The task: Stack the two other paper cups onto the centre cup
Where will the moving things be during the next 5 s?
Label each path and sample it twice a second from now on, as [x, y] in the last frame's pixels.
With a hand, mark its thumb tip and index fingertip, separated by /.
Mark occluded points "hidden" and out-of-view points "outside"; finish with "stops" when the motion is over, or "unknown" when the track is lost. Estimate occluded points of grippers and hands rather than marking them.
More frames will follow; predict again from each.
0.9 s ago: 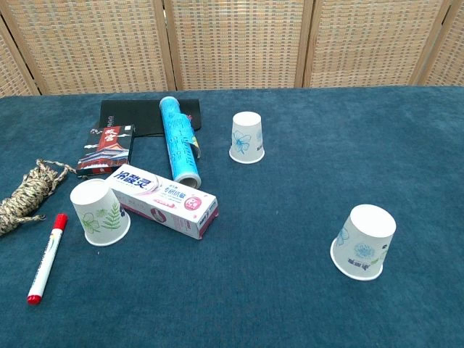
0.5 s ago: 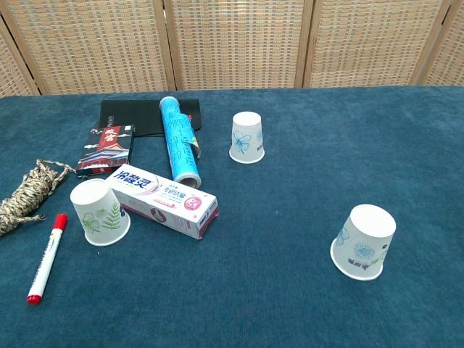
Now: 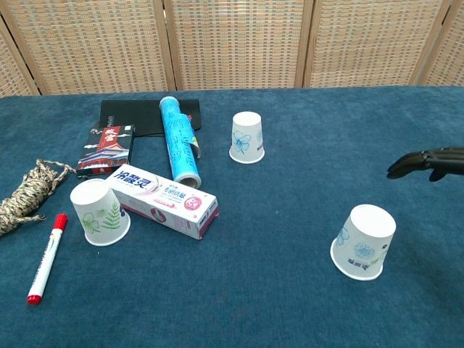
paper cup with blue flowers: [363, 242] [363, 242] [363, 239] [324, 150] [276, 101] [258, 97] [246, 125] [246, 131] stops
left robot hand: outside outside outside outside outside outside outside outside outside [0, 199]/[72, 131] [29, 210]/[92, 153]
right robot hand: [463, 246]/[388, 176] [414, 262]/[342, 196] [381, 246]/[350, 215] [338, 153]/[315, 124] [281, 100]/[266, 73] [260, 96]/[246, 70] [257, 112]/[229, 67] [281, 100]/[243, 42] [404, 120]/[352, 45] outside outside

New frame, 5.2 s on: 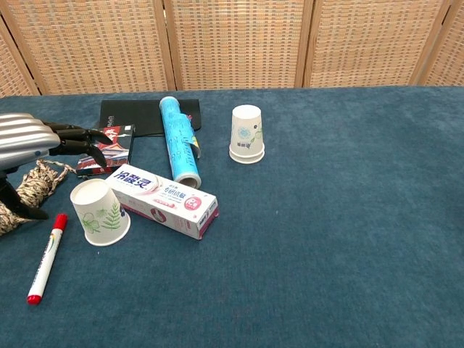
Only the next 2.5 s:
paper cup with green leaves: [100, 212] [99, 216] [134, 141] [196, 79] [235, 80] [245, 106]
left robot hand: [47, 216]/[104, 165] [79, 220]/[106, 189] [116, 146]/[137, 109] [181, 82]/[196, 45] [225, 82]/[234, 49] [234, 93]/[251, 47]

